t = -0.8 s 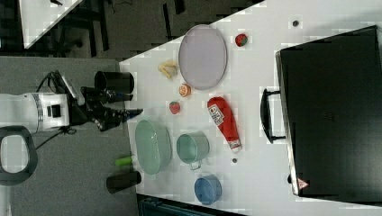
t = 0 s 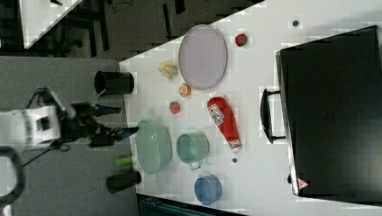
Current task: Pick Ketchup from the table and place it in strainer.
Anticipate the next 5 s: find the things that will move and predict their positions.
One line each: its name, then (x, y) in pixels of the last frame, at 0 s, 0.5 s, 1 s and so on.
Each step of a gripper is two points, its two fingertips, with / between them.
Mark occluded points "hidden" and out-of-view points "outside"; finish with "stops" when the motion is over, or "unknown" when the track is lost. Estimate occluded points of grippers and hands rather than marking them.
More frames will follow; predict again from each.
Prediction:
red ketchup bottle: (224, 121) (224, 121) (224, 121) (224, 121) (223, 121) (221, 122) (208, 124) (175, 131) (137, 139) (139, 143) (149, 146)
black two-finger gripper: (121, 110)/(139, 128) (150, 114)/(168, 120) (179, 118)/(198, 112) (199, 121)/(217, 111) (208, 122)/(223, 114) (213, 123)/(228, 118) (205, 126)/(219, 122) (172, 133)/(185, 130) (134, 141)/(147, 138) (135, 145)/(146, 143) (143, 148)/(151, 146)

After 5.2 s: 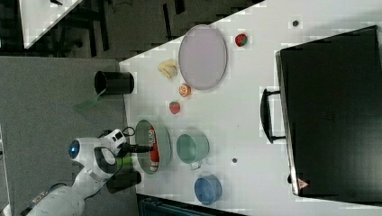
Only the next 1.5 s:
black two-finger gripper: (146, 149)/(153, 148) (133, 143)/(143, 144) (111, 130)/(124, 145) (98, 124)/(113, 146)

